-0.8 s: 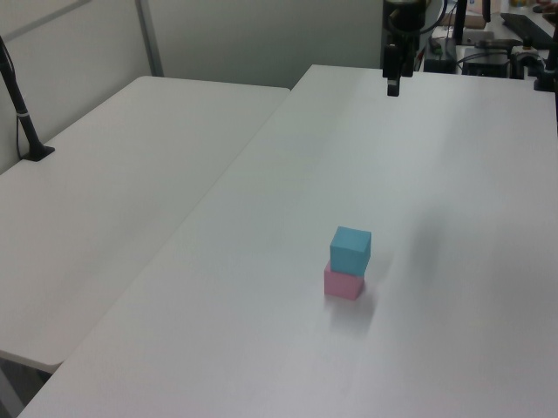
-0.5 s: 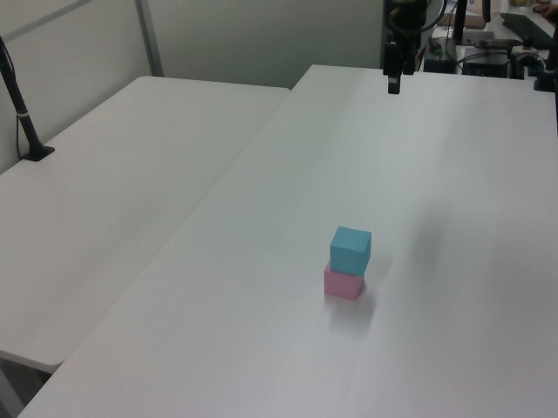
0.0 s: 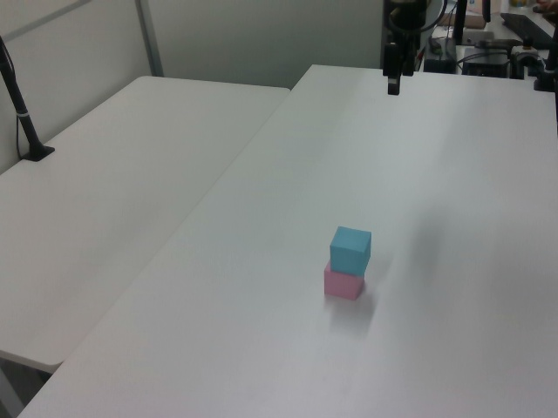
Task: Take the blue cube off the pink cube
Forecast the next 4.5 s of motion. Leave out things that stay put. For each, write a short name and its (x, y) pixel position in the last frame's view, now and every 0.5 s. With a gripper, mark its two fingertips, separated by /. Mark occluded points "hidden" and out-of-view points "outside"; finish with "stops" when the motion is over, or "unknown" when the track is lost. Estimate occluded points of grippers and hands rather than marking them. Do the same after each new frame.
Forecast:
blue cube: (350, 251) (350, 251) (350, 252) (349, 255) (341, 214) (342, 206) (342, 198) stops
gripper: (408, 77)/(395, 95) (384, 141)/(367, 162) (367, 226)/(353, 255) (358, 247)/(349, 266) (349, 210)/(341, 225) (350, 197)/(343, 212) (351, 155)/(339, 178) (384, 106)/(372, 128) (410, 72)/(396, 91) unknown

